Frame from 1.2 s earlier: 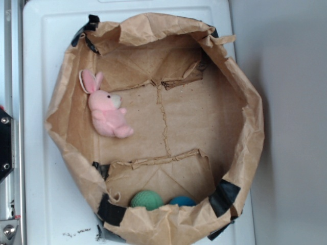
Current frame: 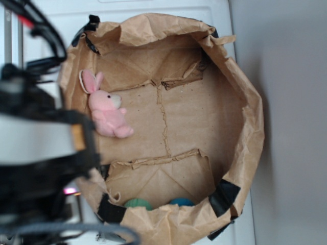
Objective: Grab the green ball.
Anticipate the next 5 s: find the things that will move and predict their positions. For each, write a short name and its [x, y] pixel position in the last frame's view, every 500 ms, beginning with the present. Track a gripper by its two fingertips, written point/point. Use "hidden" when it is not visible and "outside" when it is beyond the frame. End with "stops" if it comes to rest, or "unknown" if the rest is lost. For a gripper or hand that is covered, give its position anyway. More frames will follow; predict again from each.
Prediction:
blue ball: [182, 211] [182, 211] [182, 211] [182, 211] [182, 211] [182, 211] hidden hidden hidden hidden [162, 209]
black robot gripper: [49, 186]/[49, 115] [123, 178]/[123, 105] [135, 176]/[135, 105] [154, 179]/[154, 111] [168, 188]/[166, 123] [170, 196]/[149, 139] [167, 203]/[137, 158] [164, 209]/[132, 175] [159, 215]/[128, 187] [154, 219]/[123, 193] [148, 224]/[118, 200]

